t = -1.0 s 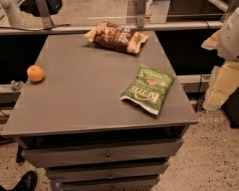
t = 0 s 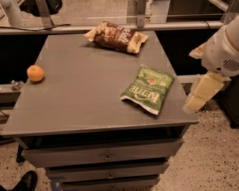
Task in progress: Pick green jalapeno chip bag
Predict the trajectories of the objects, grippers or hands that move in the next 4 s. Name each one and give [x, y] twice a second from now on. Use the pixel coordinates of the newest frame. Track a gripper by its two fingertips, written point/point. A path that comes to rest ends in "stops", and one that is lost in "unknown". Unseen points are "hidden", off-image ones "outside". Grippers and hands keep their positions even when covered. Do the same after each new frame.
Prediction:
green jalapeno chip bag: [148, 90] [148, 90] [148, 90] [148, 89] [147, 87] [147, 85] [147, 84] [146, 78] [143, 62]
robot gripper: [188, 110]/[190, 54] [167, 108]/[176, 61] [153, 107]/[165, 67] [148, 105]/[162, 71] [144, 100]/[157, 76] [145, 98]/[156, 79] [145, 95]/[154, 81] [145, 88]/[154, 76] [145, 69]/[153, 58]

